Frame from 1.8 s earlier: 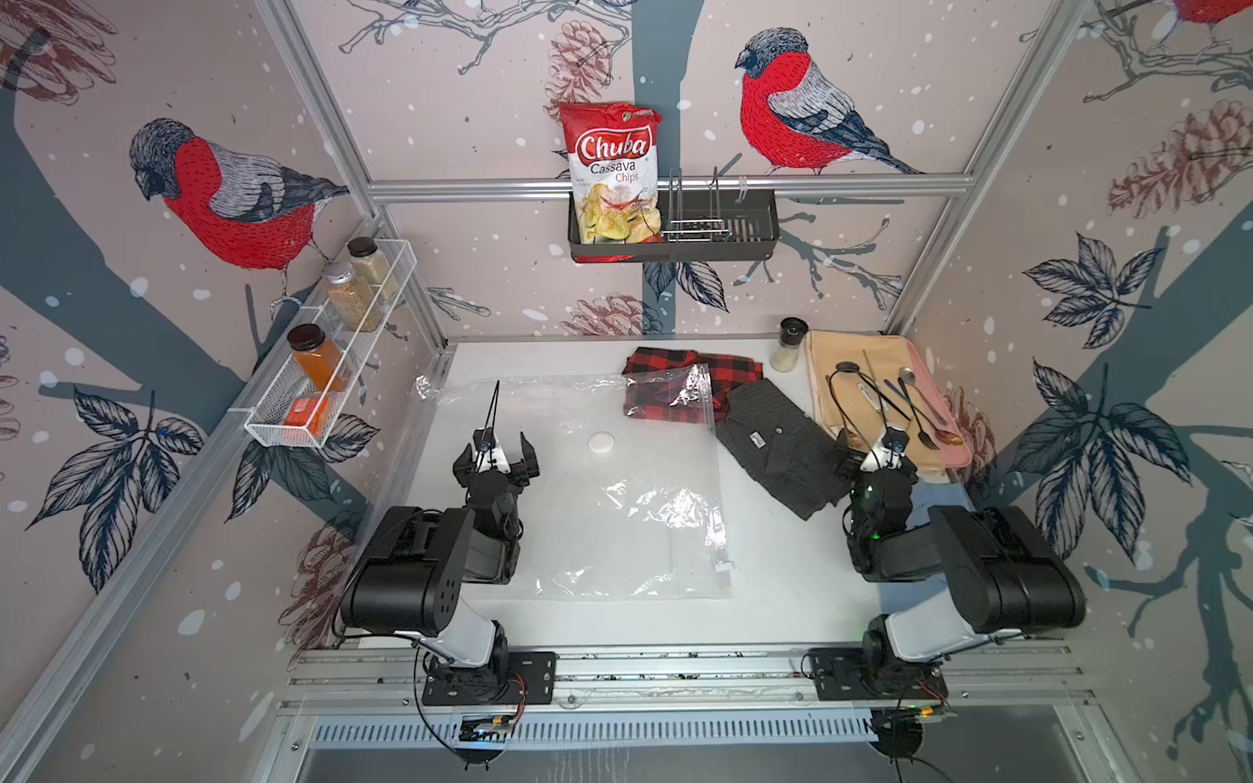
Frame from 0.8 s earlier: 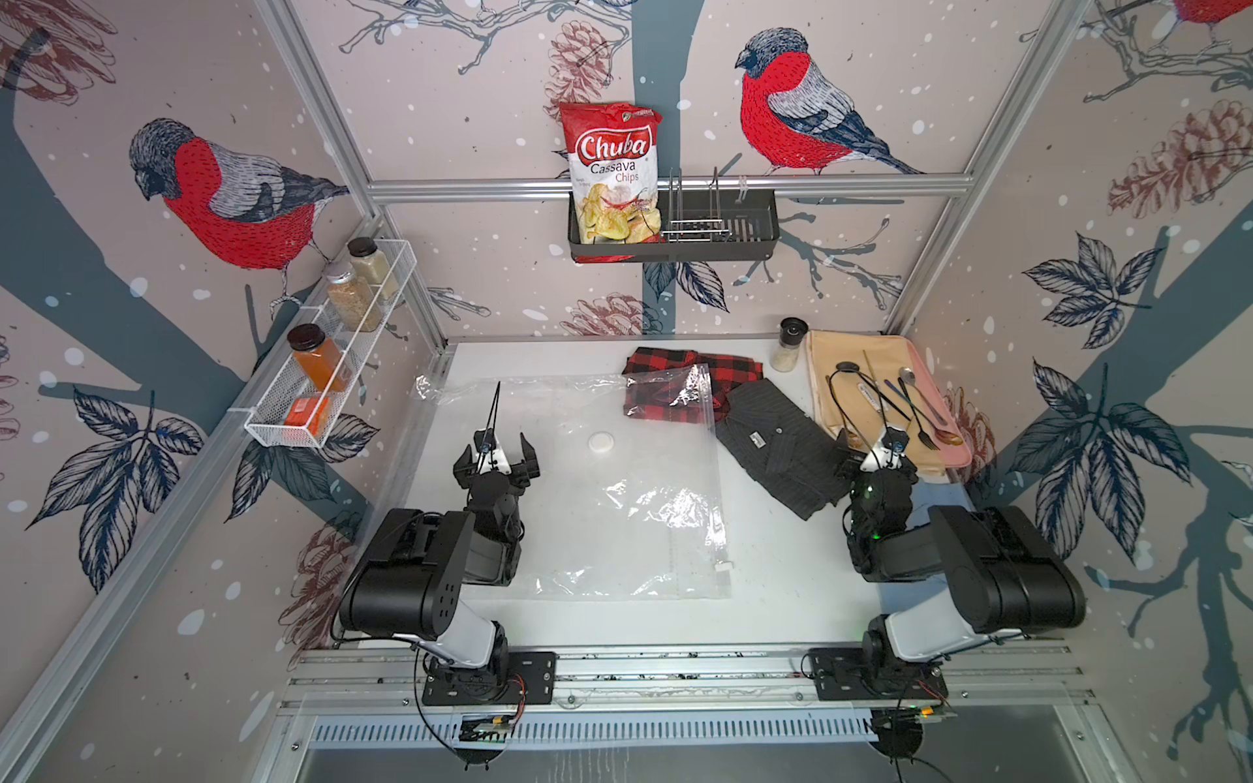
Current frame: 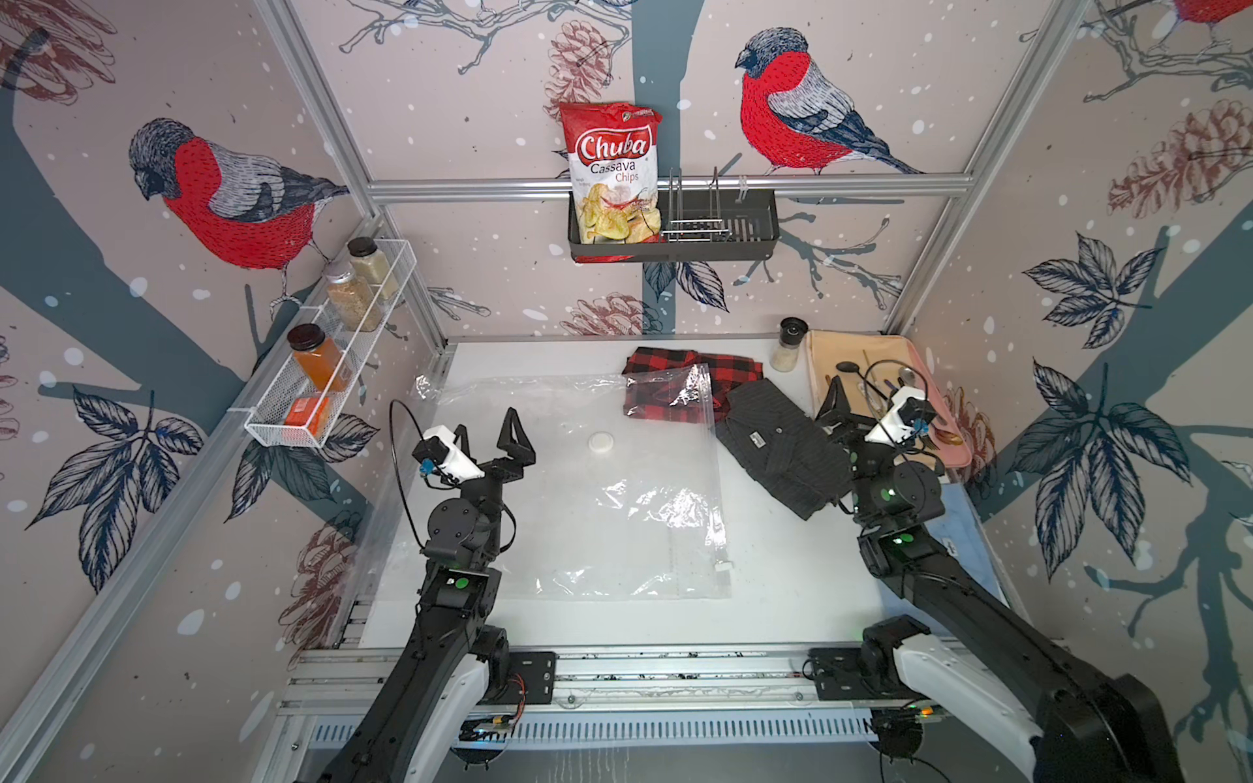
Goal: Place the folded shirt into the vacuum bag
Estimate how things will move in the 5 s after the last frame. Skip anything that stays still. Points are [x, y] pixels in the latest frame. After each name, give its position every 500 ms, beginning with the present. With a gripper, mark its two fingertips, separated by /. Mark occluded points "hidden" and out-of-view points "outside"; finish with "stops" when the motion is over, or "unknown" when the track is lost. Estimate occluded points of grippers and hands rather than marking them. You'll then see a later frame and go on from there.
robot's left gripper: [464, 426]/[513, 410] [522, 464]/[551, 449] [599, 471]/[634, 461] [647, 476]/[688, 475] [662, 491]/[705, 498] [656, 478]/[701, 482] [662, 473]/[707, 479] [663, 474]/[708, 481] [667, 457]/[712, 463] [671, 452]/[715, 463] [666, 450]/[689, 457]
robot's right gripper: [836, 378]/[890, 390] [843, 393]/[883, 414] [770, 442]/[797, 454] [721, 476]/[739, 478] [719, 492]/[735, 496] [726, 476]/[741, 481] [713, 479]/[726, 484] [703, 478]/[706, 480] [706, 471]/[706, 472] [718, 486]/[719, 486] [718, 483]/[726, 489]

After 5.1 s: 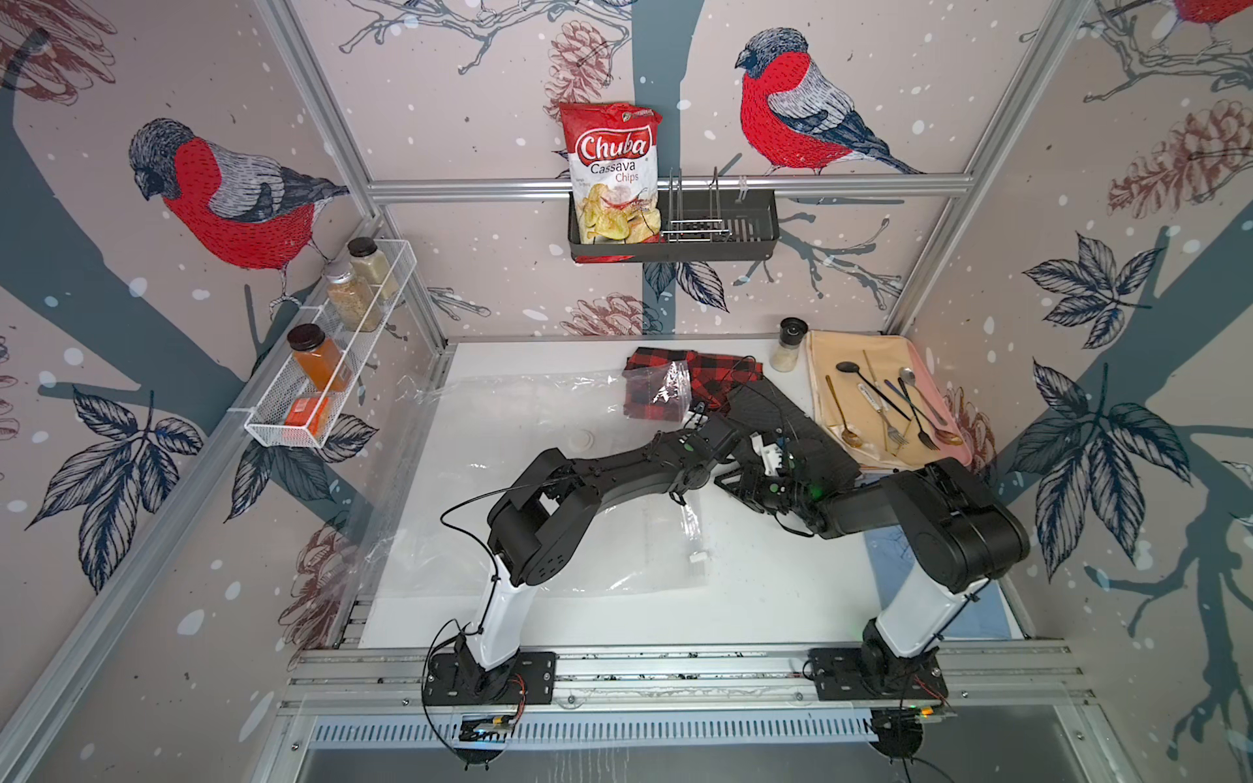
dark grey folded shirt: [785, 448] [785, 448] [785, 448] [785, 448] [785, 448] [783, 448] [768, 428] [765, 425] [765, 425] [767, 426] [794, 462]
robot's left gripper: [672, 450]/[683, 453] [668, 447]/[670, 447] [655, 452]/[657, 453] [644, 455]/[646, 456] [655, 460]/[657, 460] [662, 467]/[663, 467] [659, 465]/[660, 465] [663, 462]/[665, 462] [659, 456]/[660, 456] [662, 458]/[663, 458] [676, 463]/[677, 463]
robot's right gripper: [716, 481]/[725, 488] [690, 476]/[704, 483] [695, 488]/[702, 490] [707, 477]/[730, 482] [729, 420]/[755, 424] [719, 430]/[745, 425] [705, 409]/[729, 407] [712, 408]/[739, 407] [699, 407]/[724, 400] [707, 412]/[720, 408] [740, 445]/[743, 445]

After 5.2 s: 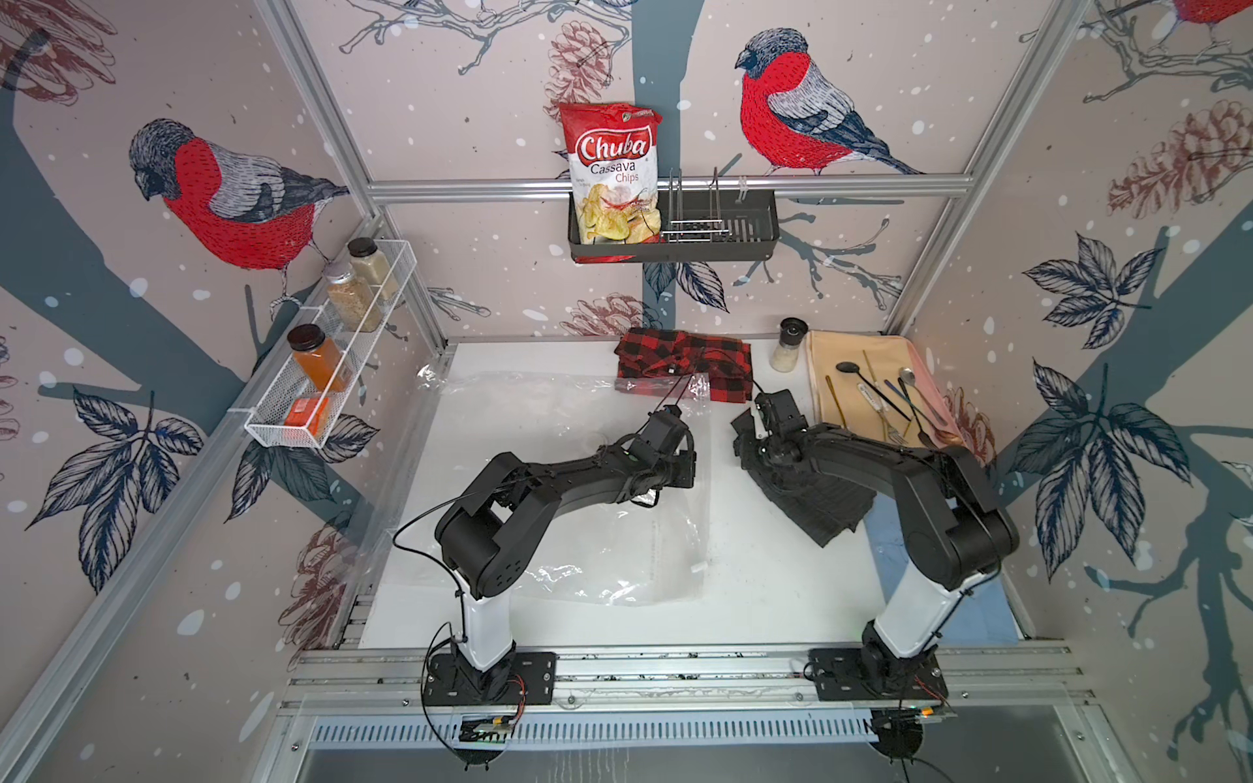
dark grey folded shirt: [805, 476] [804, 475] [791, 474] [778, 477] [765, 476] stops
robot's right gripper: [747, 455]/[750, 455] [754, 436]/[756, 436] [737, 432]/[739, 433] [728, 432]/[730, 433] [726, 430]/[728, 431] [717, 451]/[718, 452] [722, 453]/[723, 454] [714, 436]/[715, 438] [707, 454]/[709, 455] [708, 453]/[710, 454] [715, 448]/[717, 449]

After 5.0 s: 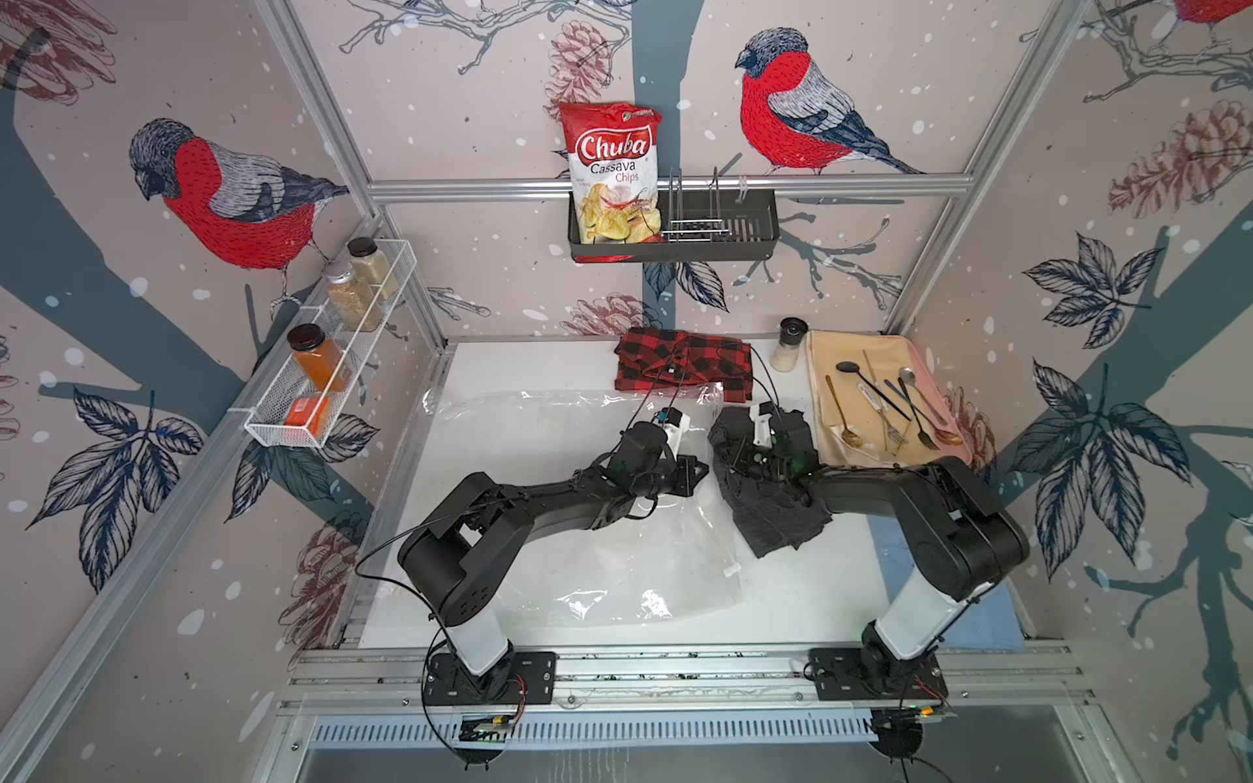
robot's right gripper: [715, 448]/[717, 449] [705, 459]/[707, 460] [701, 451]/[709, 455] [712, 457]/[725, 461] [717, 468]/[736, 471] [703, 462]/[716, 462] [701, 470]/[718, 469] [709, 448]/[711, 448] [701, 448]/[721, 449] [730, 494]/[759, 494] [730, 525]/[763, 521]

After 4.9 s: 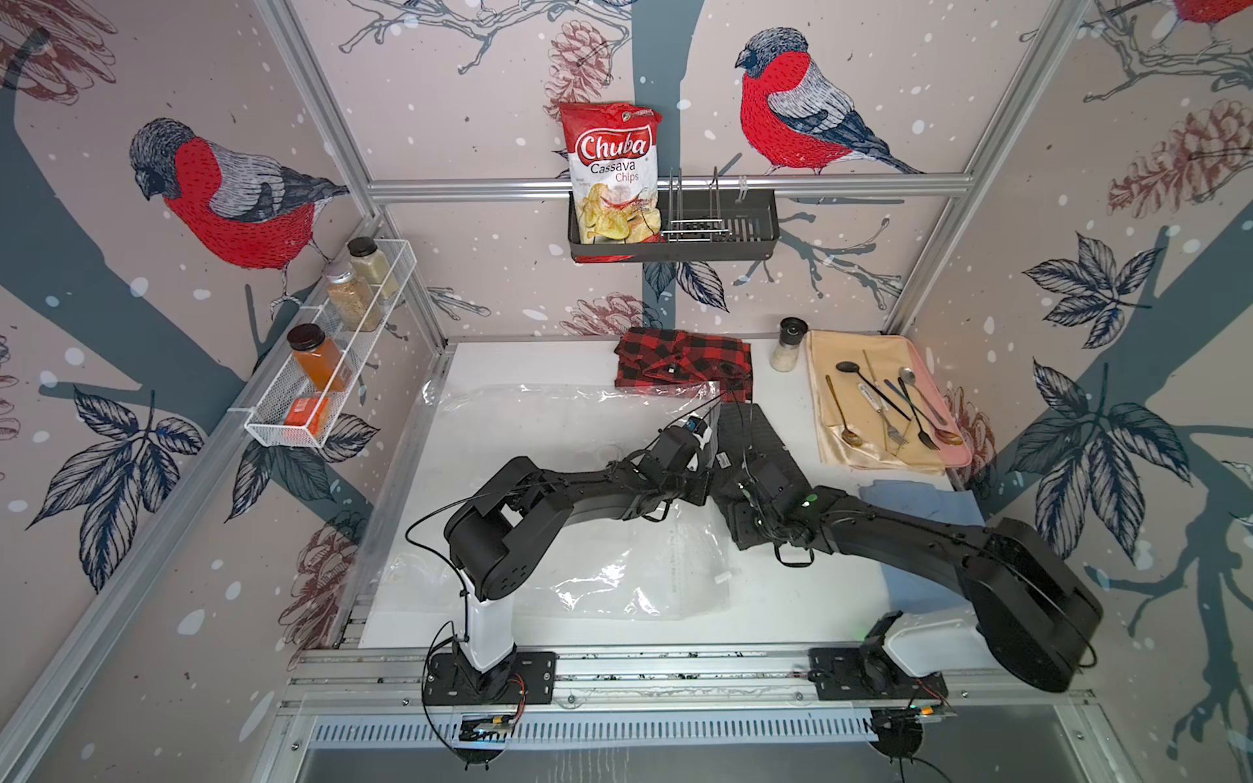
clear plastic vacuum bag: [554, 503] [556, 498] [559, 493] [562, 487] [564, 487] [564, 482] stops
dark grey folded shirt: [758, 478] [755, 482] [752, 487] [750, 491] [750, 491] [746, 491] [746, 491] [746, 492] [741, 495] [731, 488] [722, 489]
robot's right gripper: [730, 521]/[763, 518] [746, 524]/[749, 523] [737, 512]/[739, 512] [714, 527]/[723, 527] [720, 517]/[738, 518] [704, 533]/[716, 535] [757, 495]/[786, 508] [766, 523]/[791, 539] [762, 535]/[766, 537] [742, 518]/[744, 519] [726, 517]/[743, 525]

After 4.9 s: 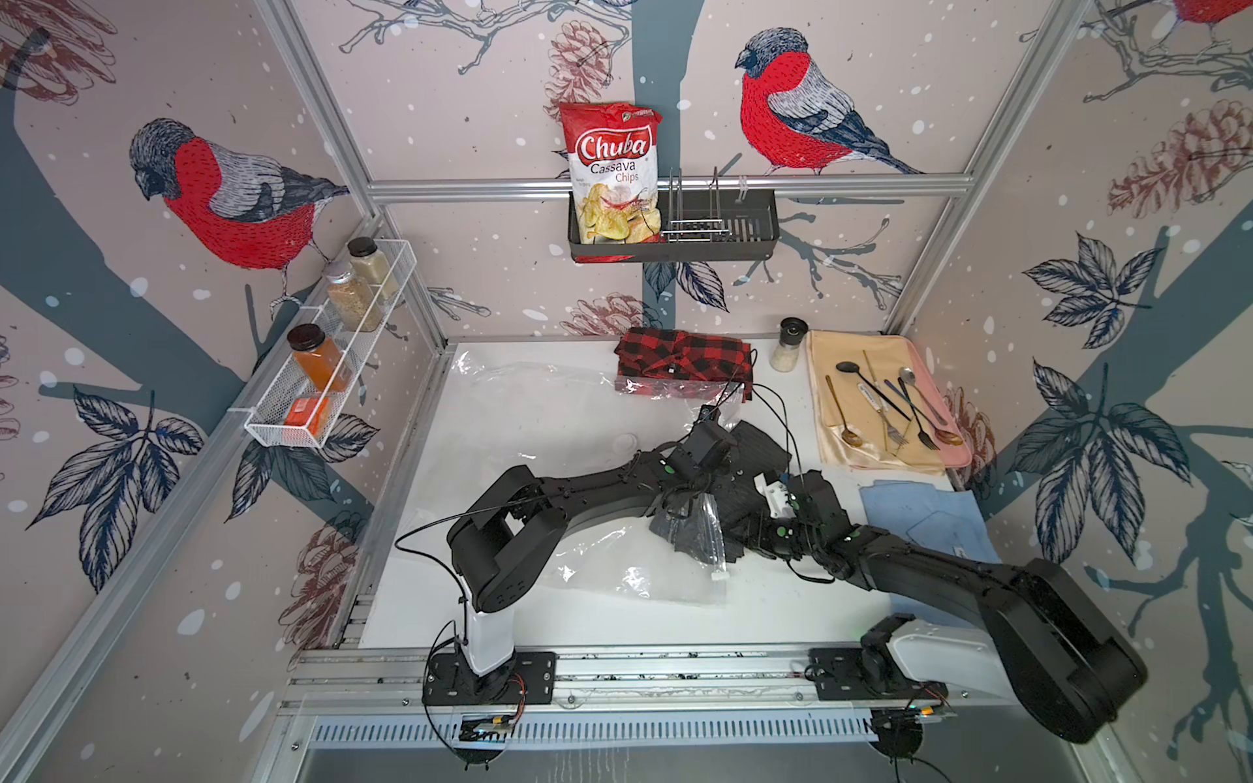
dark grey folded shirt: [722, 489] [722, 489] [715, 489] [707, 489] [701, 490] [699, 491] [697, 489] [696, 487] stops
robot's right gripper: [724, 530]/[732, 534] [762, 487]/[790, 505] [780, 461]/[801, 479] [750, 451]/[751, 452] [729, 436]/[730, 437] [711, 444]/[713, 445] [707, 432]/[708, 433] [707, 426]/[716, 434] [732, 470]/[758, 486] [723, 512]/[729, 516] [707, 494]/[709, 495]

